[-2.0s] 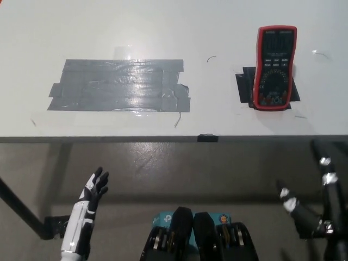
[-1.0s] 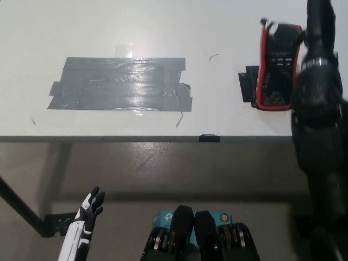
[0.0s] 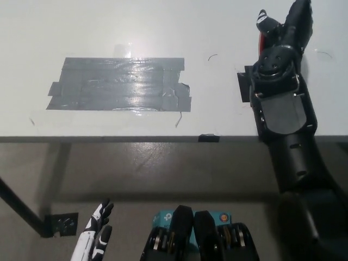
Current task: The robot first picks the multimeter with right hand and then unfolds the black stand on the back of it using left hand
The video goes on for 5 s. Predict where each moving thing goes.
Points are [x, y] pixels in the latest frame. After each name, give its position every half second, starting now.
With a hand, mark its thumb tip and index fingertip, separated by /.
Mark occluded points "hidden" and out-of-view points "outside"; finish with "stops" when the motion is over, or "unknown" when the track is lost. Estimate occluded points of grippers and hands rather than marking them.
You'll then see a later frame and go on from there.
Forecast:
red and black multimeter: [277, 67] [277, 67] [277, 67] [277, 67] [277, 67] [275, 67] [274, 65] [277, 65] [279, 23] [278, 60] [270, 110]
left hand: [109, 227]/[108, 199] [119, 233]/[115, 203] [121, 236]/[117, 206] [121, 242]/[117, 210] [121, 245]/[118, 210] [124, 248]/[124, 209] [126, 248]/[125, 208] [126, 250]/[126, 207] [125, 252]/[126, 208] [125, 260]/[121, 234] [121, 259]/[121, 221]
right hand: [263, 10]/[306, 0] [265, 16]/[315, 0] [257, 31]/[307, 1] [251, 40]/[297, 6] [251, 51]/[297, 19] [249, 49]/[295, 17] [250, 44]/[298, 13] [258, 38]/[308, 16] [276, 0]/[328, 0] [295, 20]/[321, 34] [292, 75]/[295, 85]

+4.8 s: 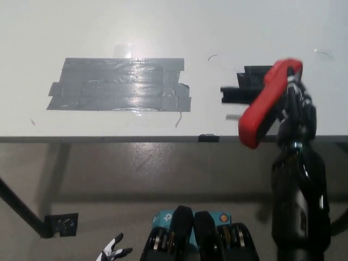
red and black multimeter: [270, 102] [270, 121] [248, 115] [233, 141] [235, 145] [244, 141] [250, 136] [249, 132] [245, 115] [260, 80] [278, 67]
left hand: [125, 260]/[122, 234] [114, 256]/[118, 202] [123, 240]/[116, 169] [93, 213]/[111, 105] [116, 231]/[166, 108] [135, 253]/[177, 128] [156, 258]/[188, 154] [174, 260]/[200, 171] [189, 260]/[211, 174] [205, 260]/[226, 176] [202, 260]/[219, 190]
right hand: [290, 67]/[299, 79] [295, 85]/[290, 95] [278, 70]/[256, 73] [264, 90]/[215, 68] [271, 91]/[210, 62] [284, 86]/[220, 55] [293, 80]/[228, 52] [293, 75]/[229, 52] [290, 58]/[224, 43] [315, 27]/[238, 14] [338, 21]/[256, 1]

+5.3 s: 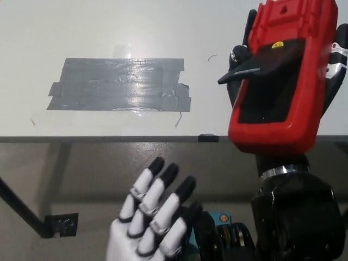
red and black multimeter: [284, 67] [259, 92] [246, 95] [241, 98] [251, 108] [257, 114] [257, 115] [259, 115] [267, 115] [275, 107] [278, 99]
left hand: [188, 260]/[198, 204] [161, 260]/[171, 226] [179, 260]/[194, 196] [191, 260]/[204, 137] [200, 260]/[188, 113] [222, 260]/[217, 128] [252, 260]/[276, 160] [256, 260]/[285, 176] [239, 260]/[258, 179] [228, 260]/[242, 178] [226, 260]/[238, 177]
right hand: [344, 24]/[263, 2] [312, 43]/[240, 32] [295, 44]/[226, 38] [287, 44]/[220, 40] [298, 55]/[226, 46] [304, 60]/[227, 45] [305, 59]/[222, 40] [309, 58]/[222, 36] [322, 57]/[227, 33] [334, 48]/[235, 19] [340, 40]/[241, 7]

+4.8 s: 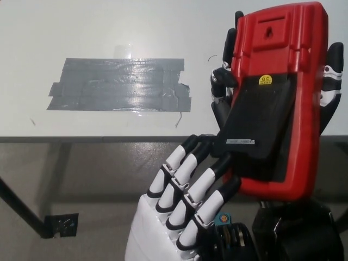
red and black multimeter: [277, 102] [279, 96] [275, 95] [272, 89] [299, 57] [276, 73] [267, 91] [278, 73] [263, 59] [260, 57] [260, 57]
left hand: [227, 260]/[239, 177] [225, 260]/[237, 176] [211, 260]/[218, 179] [213, 260]/[229, 177] [172, 245]/[170, 191] [154, 256]/[153, 200] [146, 260]/[144, 204] [144, 260]/[143, 208] [144, 260]/[142, 209] [143, 260]/[134, 192] [151, 250]/[132, 163]
right hand: [338, 43]/[239, 11] [344, 36]/[245, 0] [343, 34]/[240, 0] [342, 26]/[239, 0] [347, 13]/[284, 0] [302, 32]/[277, 31] [272, 55]/[279, 60] [269, 41]/[294, 40] [250, 45]/[278, 18] [240, 44]/[269, 6] [235, 66]/[263, 24]

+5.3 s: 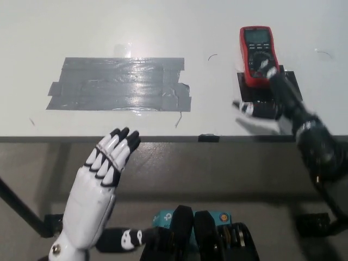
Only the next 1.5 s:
left hand: [166, 233]/[139, 139] [143, 198]/[125, 125] [113, 197]/[102, 153] [107, 215]/[97, 181]
right hand: [233, 103]/[259, 60] [227, 163]/[244, 114] [240, 182]/[261, 139] [243, 203]/[258, 163]

